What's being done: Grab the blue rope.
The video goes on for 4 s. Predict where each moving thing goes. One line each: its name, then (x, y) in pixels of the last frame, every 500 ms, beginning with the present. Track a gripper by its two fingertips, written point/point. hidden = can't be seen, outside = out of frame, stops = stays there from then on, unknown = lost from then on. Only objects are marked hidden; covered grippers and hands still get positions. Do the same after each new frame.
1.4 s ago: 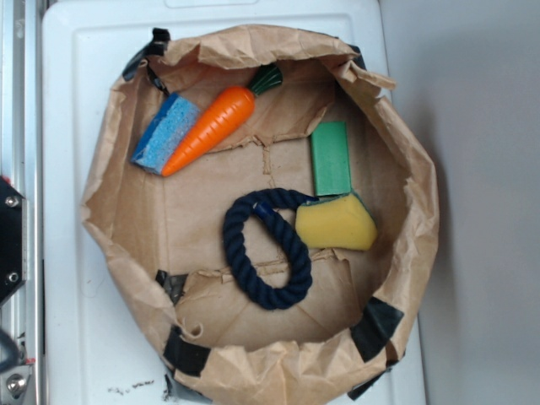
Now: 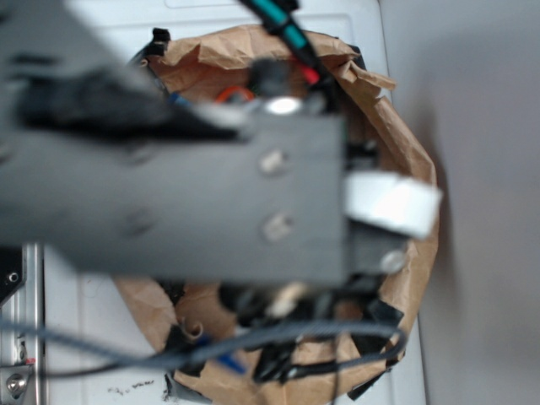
dark blue rope: hidden hidden (267, 246) (267, 246) (267, 246) (267, 246) (269, 250) (263, 235) (251, 208)
yellow sponge: hidden hidden (336, 223) (336, 223) (336, 223) (337, 224) (344, 229) (345, 211) (338, 192)
green block: hidden hidden hidden hidden (331, 159) (331, 159) (331, 159) (330, 152) (329, 140)
black robot gripper: (291, 173)/(285, 262) (309, 168)/(299, 253) (326, 162)/(313, 244) (314, 172)/(302, 248) (245, 211)/(238, 283) (273, 239)/(262, 304) (278, 245)/(265, 295) (270, 236)/(264, 262) (267, 207)/(258, 232)

